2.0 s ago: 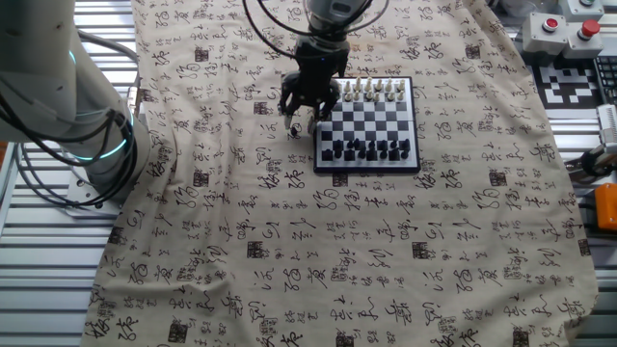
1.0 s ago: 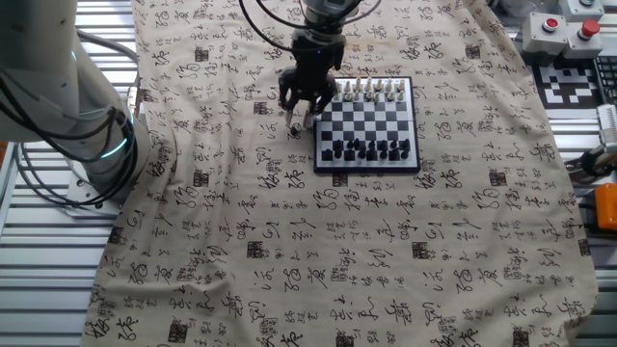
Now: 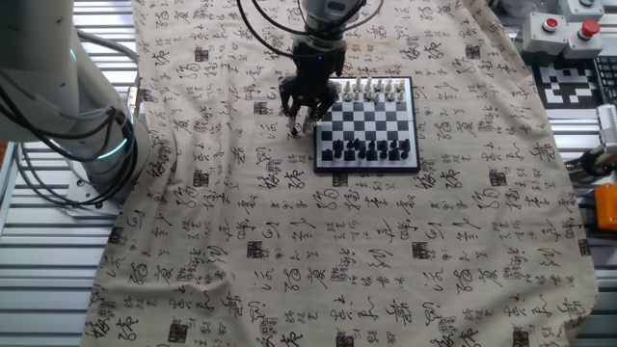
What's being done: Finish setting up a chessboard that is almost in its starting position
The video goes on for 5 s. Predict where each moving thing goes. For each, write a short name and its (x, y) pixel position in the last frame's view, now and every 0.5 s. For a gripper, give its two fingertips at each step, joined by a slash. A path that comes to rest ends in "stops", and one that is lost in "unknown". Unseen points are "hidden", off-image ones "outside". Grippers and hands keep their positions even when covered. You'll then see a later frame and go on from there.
black robot gripper: (291, 129)/(307, 132) (293, 131)/(305, 134) (295, 131)/(301, 133) (294, 128)/(300, 130) (297, 143)/(303, 145) (295, 128)/(301, 130) (294, 122)/(299, 125) (296, 135)/(301, 139) (294, 124)/(300, 128) stops

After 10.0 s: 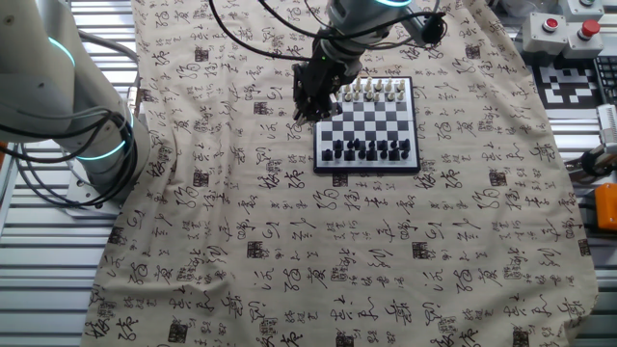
black chess pawn: (297, 120) (297, 124) (298, 127) (298, 127) (298, 127) (298, 128) (299, 129) (297, 128) (297, 131) (299, 138) (299, 138)
black robot gripper: (294, 119)/(299, 123) (294, 122)/(299, 127) (295, 125)/(300, 130) (295, 125)/(300, 130) (295, 126)/(300, 131) (296, 126)/(300, 131) (296, 127)/(301, 132) (295, 126)/(299, 131) (295, 129)/(299, 135) (297, 136)/(301, 141) (297, 136)/(301, 141)

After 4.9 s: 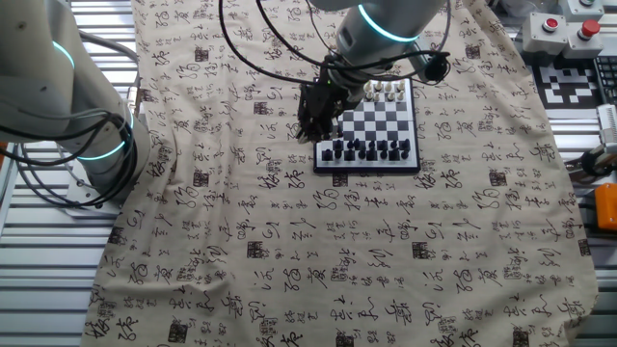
black chess pawn: (299, 138) (299, 137) (298, 136) (297, 134) (295, 131) (295, 126) (297, 122) (296, 117) (296, 114) (297, 115) (301, 118)
black robot gripper: (297, 136)/(301, 141) (297, 135)/(301, 140) (296, 134)/(300, 140) (295, 132)/(299, 138) (294, 128)/(297, 134) (293, 123)/(296, 129) (296, 120)/(298, 125) (295, 114)/(297, 120) (295, 111)/(297, 117) (296, 112)/(298, 118) (300, 115)/(302, 121)

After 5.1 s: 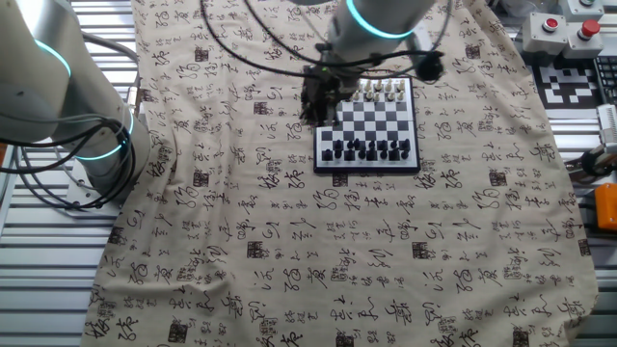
black chess pawn: (302, 119) (301, 119) (299, 119) (299, 119) (298, 119) (298, 119) (305, 122) (311, 126) (317, 129) (322, 132) (324, 136)
black robot gripper: (301, 116)/(303, 121) (300, 116)/(301, 121) (298, 116)/(300, 121) (298, 116)/(300, 121) (297, 116)/(299, 121) (297, 116)/(299, 121) (304, 119)/(306, 125) (310, 123)/(312, 129) (316, 126)/(318, 132) (321, 129)/(323, 135) (322, 133)/(325, 138)

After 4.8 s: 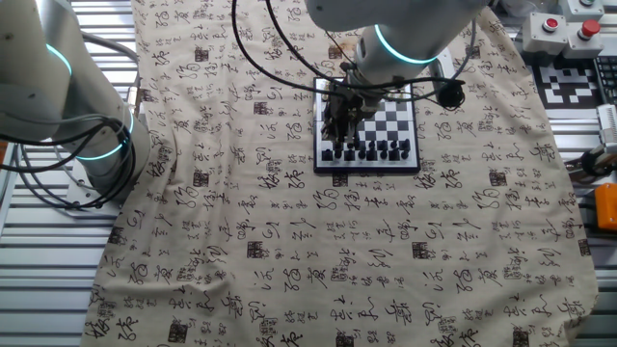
black robot gripper: (322, 131)/(324, 137) (323, 135)/(326, 141) (322, 137)/(325, 142) (321, 138)/(324, 144) (321, 139)/(324, 145) (322, 140)/(324, 146) stops

